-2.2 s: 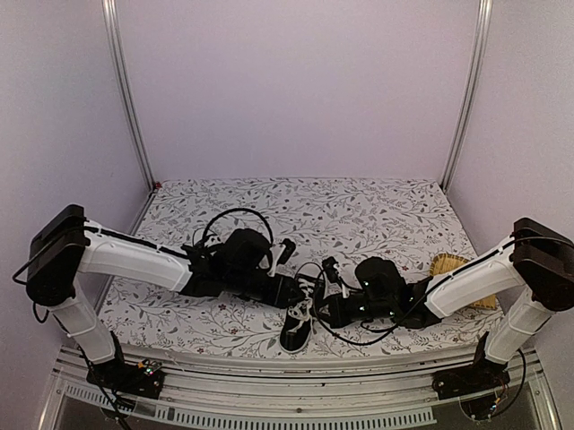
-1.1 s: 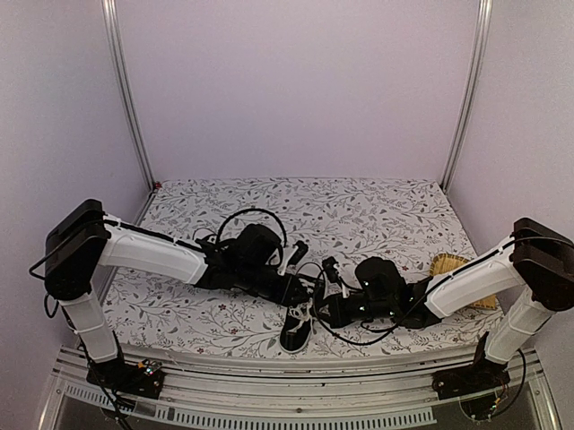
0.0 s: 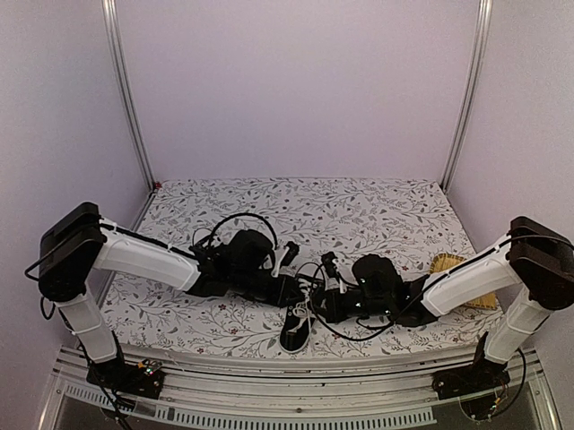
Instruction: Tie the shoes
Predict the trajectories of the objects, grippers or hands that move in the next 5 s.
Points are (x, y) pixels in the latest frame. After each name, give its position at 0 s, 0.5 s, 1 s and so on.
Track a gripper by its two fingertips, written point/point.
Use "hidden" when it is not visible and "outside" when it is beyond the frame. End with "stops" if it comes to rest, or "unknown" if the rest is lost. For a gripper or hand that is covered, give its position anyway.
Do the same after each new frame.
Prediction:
robot's left gripper: (302, 297)/(302, 297) (299, 296)/(299, 296) (302, 299)/(302, 299) (299, 302)/(303, 302) (293, 287)/(300, 287) (298, 297)/(304, 297) (304, 299)/(306, 299) (302, 303)/(302, 303) (296, 300)/(296, 300) stops
robot's right gripper: (309, 304)/(309, 304) (304, 303)/(305, 303) (302, 304)/(303, 303) (301, 304)/(301, 304) (301, 304)/(302, 304) (302, 305)/(302, 305) (303, 306)/(303, 306) (305, 307)/(307, 306) (310, 306)/(318, 303) (294, 307)/(303, 303) (292, 310)/(297, 308)

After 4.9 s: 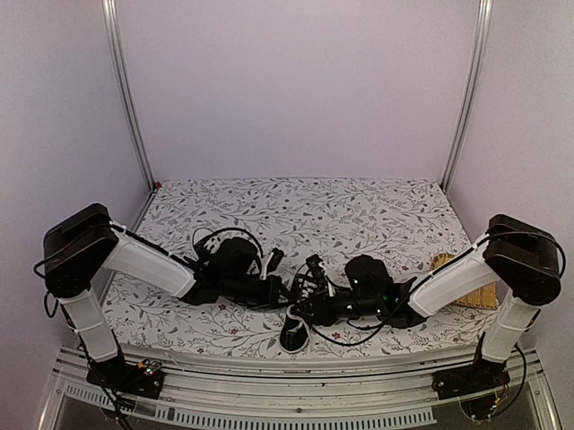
robot's right gripper: (292, 309)/(298, 307) (295, 309)/(295, 309) (312, 301)/(313, 301) (323, 305)/(323, 305) (309, 309)/(315, 305) (298, 307)/(306, 299) (298, 305)/(302, 302) (301, 299)/(302, 298) (295, 304)/(301, 299) (296, 304)/(297, 304) (311, 292)/(311, 291)

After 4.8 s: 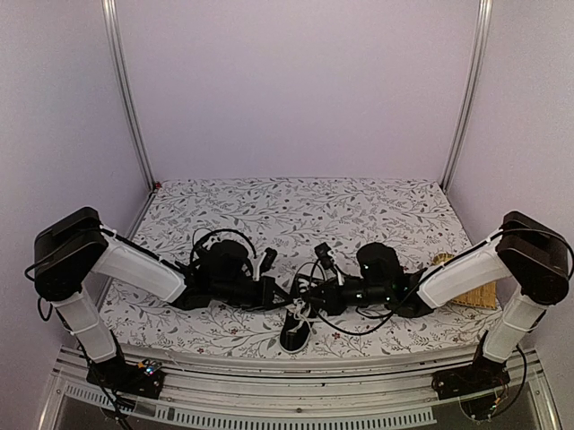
robot's left gripper: (291, 300)/(291, 300) (290, 299)/(290, 298) (287, 302)/(288, 302) (278, 295)/(287, 293) (282, 306)/(291, 303) (288, 308)/(294, 306) (293, 293)/(299, 293) (292, 306)/(297, 306) (292, 309)/(297, 309) (297, 311)/(298, 311) (297, 312)/(297, 312)
robot's right gripper: (303, 296)/(304, 296) (319, 292)/(319, 292) (324, 295)/(325, 295) (316, 288)/(324, 284) (310, 297)/(319, 295) (304, 302)/(310, 300) (303, 303)/(310, 301) (303, 303)/(310, 302) (303, 303)/(309, 301) (303, 303)/(310, 301) (301, 309)/(308, 307)

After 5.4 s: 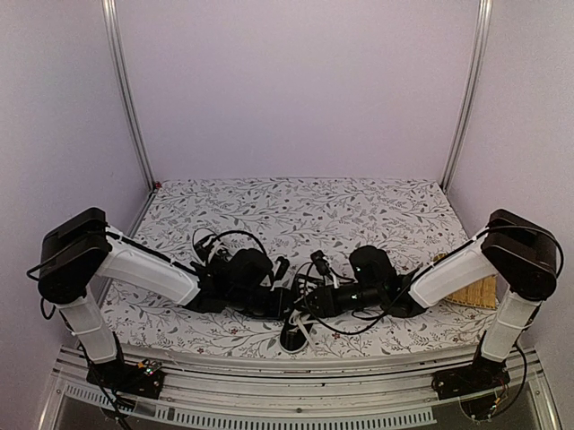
white shoelace: (301, 314) (301, 310) (301, 308) (302, 306) (303, 304) (303, 303) (303, 302) (303, 301) (304, 302) stops
robot's left gripper: (297, 311)/(297, 311) (296, 311)/(296, 311) (286, 303)/(286, 303) (280, 299)/(280, 299) (277, 300)/(277, 300) (272, 300)/(272, 300) (266, 299)/(266, 299) (260, 291)/(260, 291) (259, 289)/(273, 287) (279, 306)/(295, 306) (284, 292)/(298, 293)
robot's right gripper: (296, 307)/(302, 305) (301, 309)/(301, 309) (308, 299)/(308, 299) (315, 298)/(315, 298) (322, 296)/(323, 296) (329, 296)/(330, 296) (335, 289)/(336, 289) (343, 281)/(344, 281) (329, 261)/(337, 260) (328, 287)/(337, 285) (309, 302)/(316, 300)

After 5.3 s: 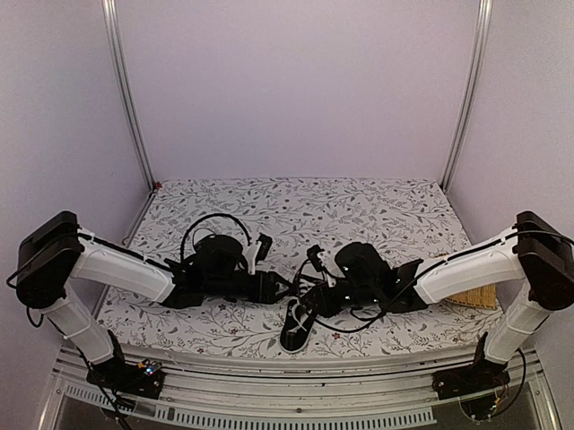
white shoelace: (301, 307) (302, 306) (305, 303) (306, 303) (311, 305) (312, 306) (313, 306) (310, 306) (306, 305) (302, 305) (301, 305)
robot's left gripper: (279, 287)/(293, 288) (285, 294)/(300, 299) (281, 307)/(297, 311) (293, 321)/(307, 323) (287, 296)/(307, 301) (299, 285)/(318, 298) (299, 294)/(315, 311) (303, 302)/(307, 306) (300, 300)/(300, 300) (300, 295)/(300, 295) (301, 295)/(301, 295)
robot's right gripper: (301, 301)/(307, 299) (304, 307)/(316, 301) (323, 304)/(336, 303) (317, 307)/(326, 308) (327, 296)/(336, 297) (337, 296)/(346, 297) (342, 298)/(352, 299) (342, 295)/(351, 297) (334, 295)/(339, 293) (311, 303)/(314, 300) (307, 302)/(310, 300)

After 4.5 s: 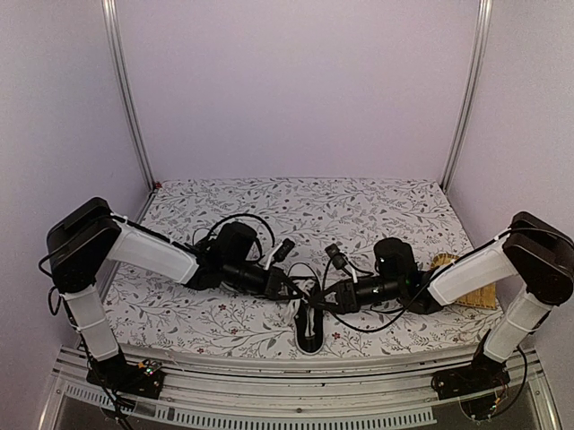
robot's left gripper: (300, 295)/(301, 295) (301, 295)/(301, 295) (301, 295)/(302, 295) (299, 295)/(305, 294) (284, 300)/(296, 301) (283, 311)/(292, 312) (289, 309)/(289, 309) (287, 297)/(297, 299) (286, 296)/(298, 299) (295, 302)/(306, 305) (297, 308)/(306, 309)
robot's right gripper: (310, 303)/(314, 301) (306, 302)/(309, 301) (305, 304)/(308, 303) (311, 304)/(311, 304) (318, 307)/(318, 307) (322, 311)/(322, 310) (323, 313)/(323, 312) (330, 320)/(331, 320) (336, 324)/(336, 324) (342, 329)/(342, 329) (339, 323)/(348, 321)

